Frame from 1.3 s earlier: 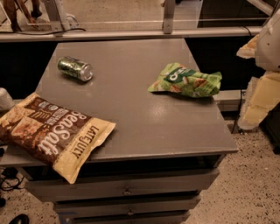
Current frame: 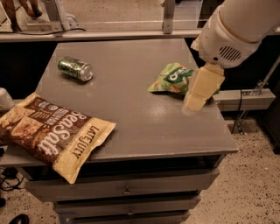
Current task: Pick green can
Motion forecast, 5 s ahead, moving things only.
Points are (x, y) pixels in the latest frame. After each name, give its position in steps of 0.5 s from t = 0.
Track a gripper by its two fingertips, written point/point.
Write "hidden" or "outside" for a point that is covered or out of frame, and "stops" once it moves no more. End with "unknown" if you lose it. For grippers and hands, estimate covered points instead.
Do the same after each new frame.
robot gripper: (188, 112)/(192, 46) (175, 111)/(179, 46) (161, 109)/(167, 46) (127, 102)/(138, 44) (98, 94)/(111, 40) (80, 90)/(94, 40) (70, 88)/(84, 43) (67, 85)/(82, 43) (66, 83)/(81, 45) (66, 84)/(81, 48) (68, 85)/(81, 54)

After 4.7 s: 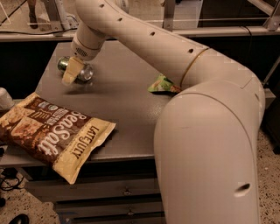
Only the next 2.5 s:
green can: (76, 69) (76, 69) (74, 66) (72, 62) (71, 58) (71, 56)
robot gripper: (66, 84)/(81, 49) (70, 82)/(80, 58) (71, 75)/(78, 59) (70, 70)/(77, 55) (71, 67)/(77, 50) (71, 64)/(77, 48)

